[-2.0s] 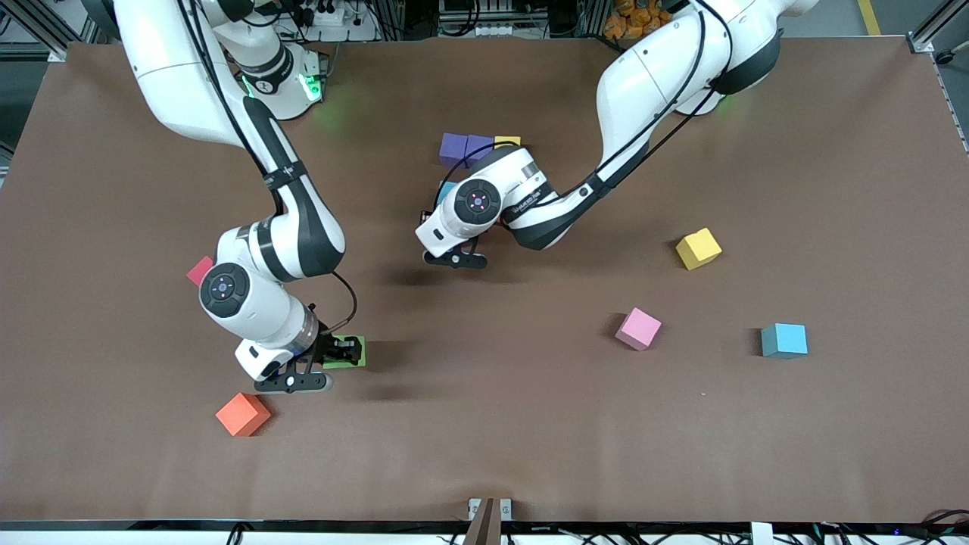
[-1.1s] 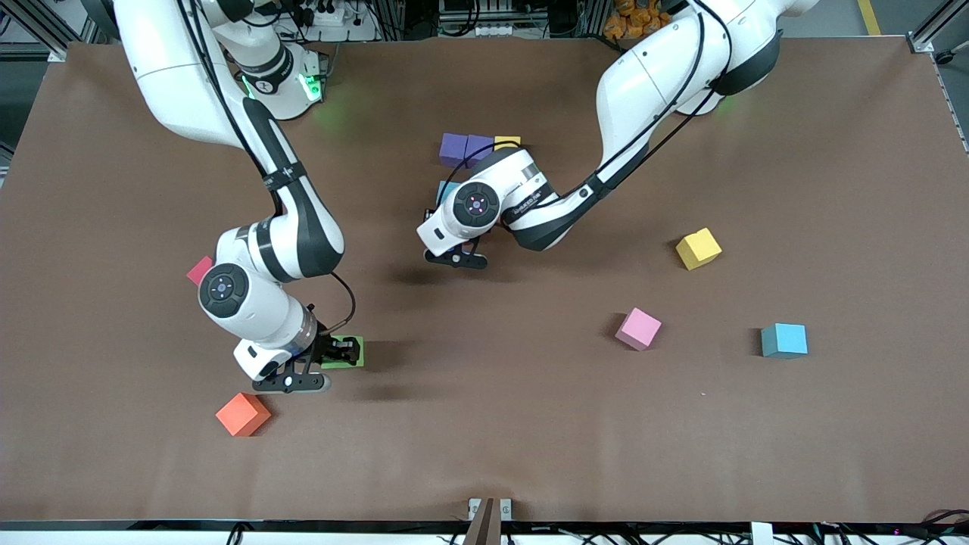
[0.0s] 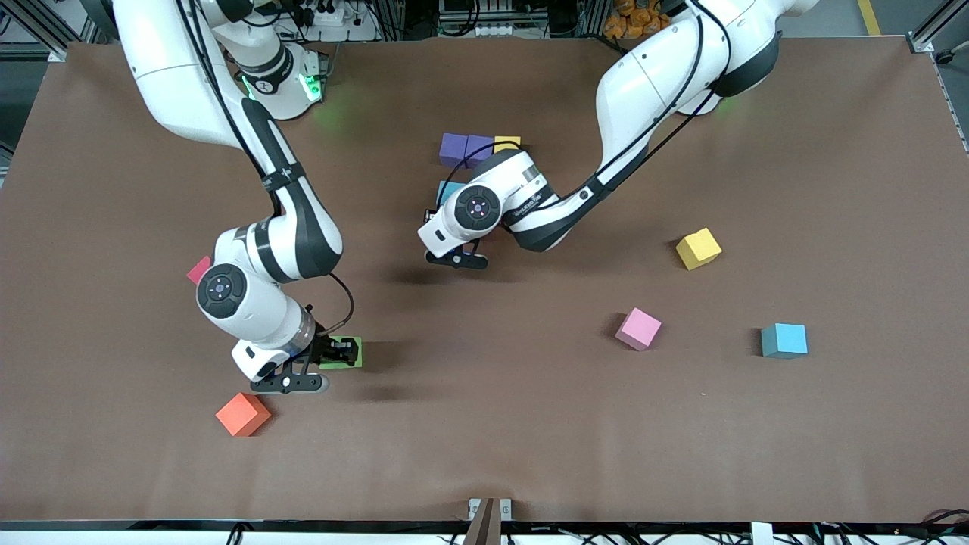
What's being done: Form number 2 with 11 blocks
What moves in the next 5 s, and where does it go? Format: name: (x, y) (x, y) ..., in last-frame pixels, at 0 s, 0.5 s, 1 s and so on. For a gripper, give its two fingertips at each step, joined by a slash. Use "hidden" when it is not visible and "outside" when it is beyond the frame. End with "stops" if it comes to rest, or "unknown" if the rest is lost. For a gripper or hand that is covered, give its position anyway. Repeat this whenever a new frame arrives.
green block: (345, 353) (345, 353) (344, 353) (345, 353) (355, 349) (394, 332) (433, 312) hidden hidden hidden (434, 282)
robot's left gripper: (440, 222)/(462, 225) (440, 223)/(462, 226) (437, 226)/(464, 230) (431, 227)/(469, 235) (430, 233)/(472, 240) (526, 270)/(572, 271) (578, 288)/(625, 296) (607, 307)/(649, 325) (617, 310)/(656, 333) (618, 313)/(654, 340) (623, 317)/(659, 341)
robot's right gripper: (325, 363)/(351, 362) (325, 363)/(351, 362) (323, 364)/(349, 363) (323, 364)/(349, 363) (334, 360)/(359, 360) (370, 346)/(396, 345) (446, 300)/(471, 294) (480, 267)/(501, 253) (457, 280)/(477, 264) (418, 297)/(443, 290) (413, 290)/(437, 290)

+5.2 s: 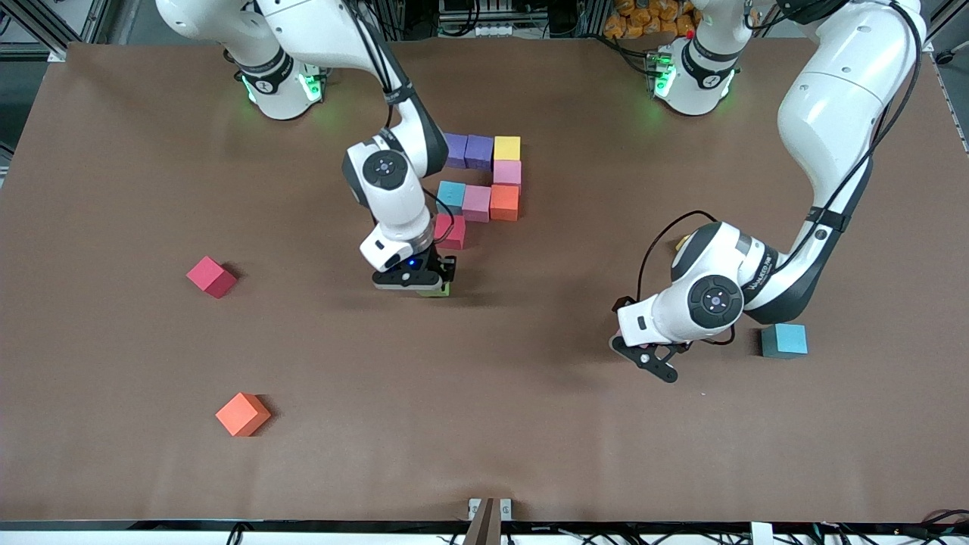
green block: (434, 282) (440, 267) (441, 259) (443, 255) (446, 249) (445, 244) stops
robot's left gripper: (623, 318)/(661, 341) (624, 319)/(661, 341) (620, 322)/(657, 342) (622, 323)/(659, 343) (624, 323)/(661, 343) (625, 323)/(659, 341) (628, 326)/(653, 340) (629, 330)/(652, 343) (600, 318)/(625, 331) (535, 296)/(561, 303) (485, 281)/(510, 283)
robot's right gripper: (418, 288)/(441, 288) (430, 269)/(453, 269) (427, 265)/(450, 266) (429, 261)/(452, 261) (433, 254)/(456, 254) (434, 251)/(456, 251) (415, 249)/(452, 252) (414, 260)/(453, 268) (335, 291)/(378, 293) (270, 322)/(314, 315) (239, 380)/(281, 360)

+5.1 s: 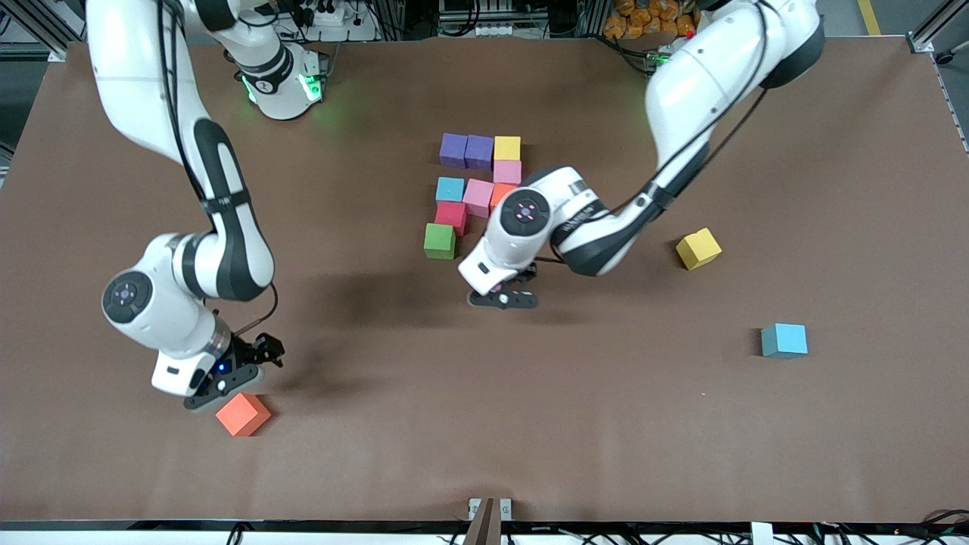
pink block: hidden hidden (486, 275) (482, 271) (479, 265) (476, 259) (472, 253) stops
orange block: (242, 415) (242, 415) (242, 415) (244, 416) (264, 399) (286, 380) (308, 361) (312, 340) (315, 319) (328, 292) (337, 270)
robot's left gripper: (479, 279)/(504, 281) (466, 275)/(491, 275) (470, 282)/(491, 270) (475, 280)/(490, 261) (471, 275)/(481, 253) (467, 267)/(472, 243) (469, 264)/(472, 241) stops
robot's right gripper: (236, 387)/(278, 365) (230, 434)/(268, 404) (222, 439)/(260, 409) (232, 435)/(263, 412) (253, 433)/(277, 415) (282, 406)/(303, 387) (309, 373)/(327, 352) (314, 352)/(331, 330) (317, 330)/(334, 308) (345, 302)/(361, 279) (343, 289)/(358, 267)

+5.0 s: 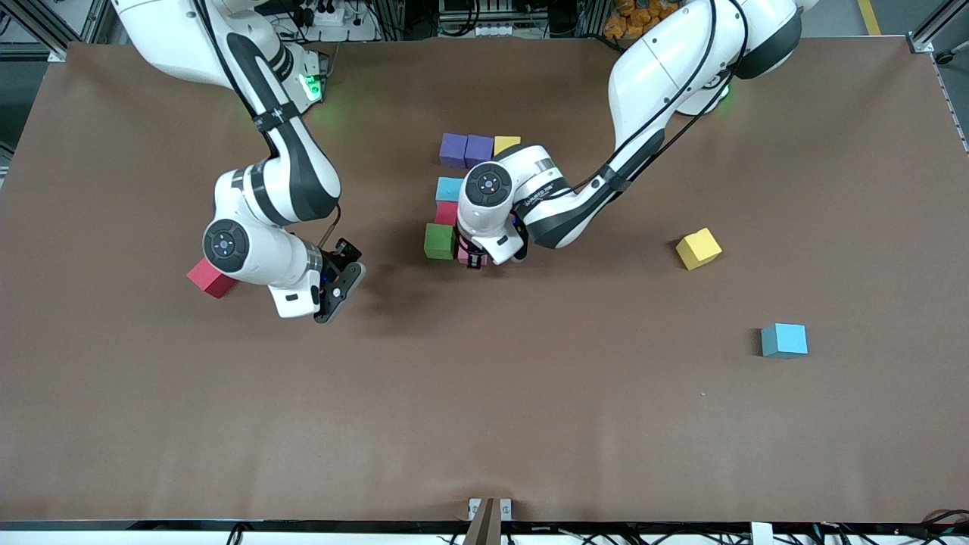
orange block: (336, 271) (338, 266) (342, 264) (348, 262) hidden (492, 260) (517, 244) (519, 244) (514, 247) (510, 249) (504, 250)
robot's left gripper: (472, 260)/(475, 235) (472, 260)/(475, 232) (466, 257)/(470, 228) (481, 266)/(486, 234) (518, 290)/(531, 258) (564, 300)/(588, 272) (606, 304)/(634, 280) (609, 299)/(642, 279) stops
robot's right gripper: (343, 290)/(358, 268) (341, 287)/(357, 265) (342, 287)/(358, 264) (355, 284)/(370, 262) (418, 270)/(430, 245) (480, 276)/(490, 252) (529, 255)/(532, 231) (532, 252)/(533, 228) (521, 260)/(522, 237) (518, 263)/(518, 241) (511, 265)/(512, 243)

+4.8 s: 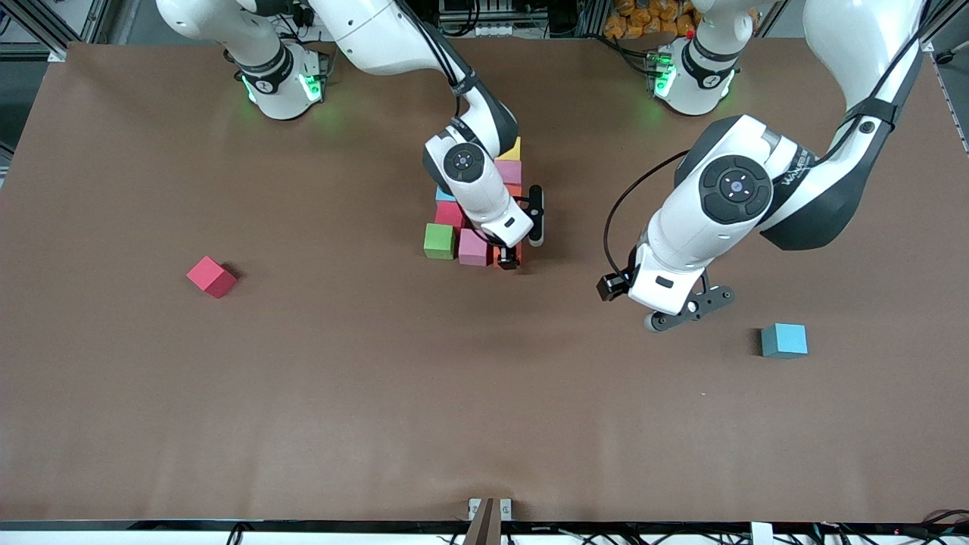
robot's left gripper: (609, 296)/(646, 281) (609, 295)/(645, 281) (609, 295)/(645, 281) (609, 295)/(646, 282) (614, 297)/(651, 284) (616, 298)/(653, 285) (623, 300)/(661, 287) (641, 294)/(681, 280) (673, 286)/(717, 272) (712, 260)/(758, 247) (755, 235)/(805, 228)
robot's right gripper: (516, 264)/(516, 241) (504, 266)/(504, 244) (501, 267)/(502, 244) (490, 273)/(492, 240) (490, 273)/(492, 238) (480, 270)/(483, 232) (405, 288)/(423, 247) (253, 317)/(292, 287) (119, 275)/(170, 260) (74, 223)/(135, 226) (74, 200)/(133, 203)

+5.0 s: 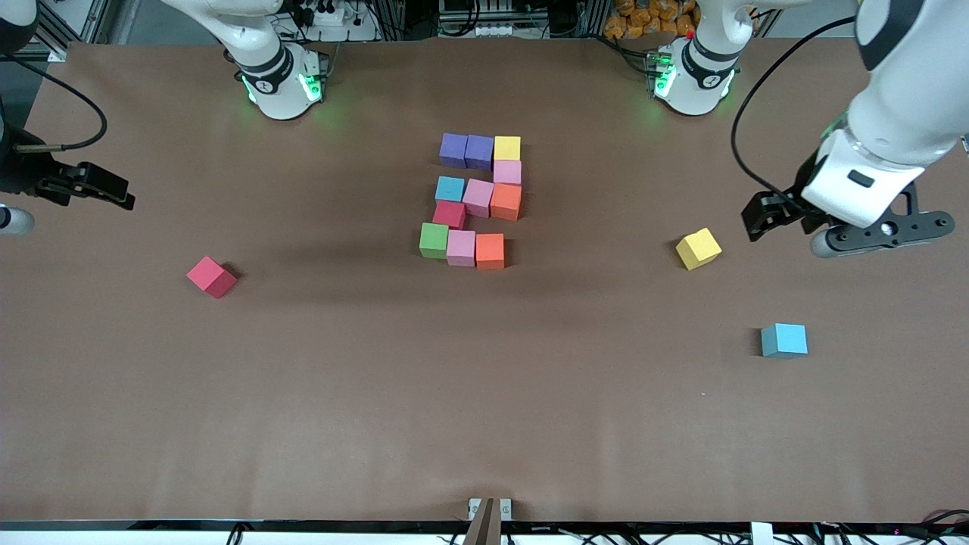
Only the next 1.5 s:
robot's left gripper: (752, 236)/(802, 229) (785, 225)/(836, 219) (791, 223)/(843, 222) (783, 214)/(834, 217)

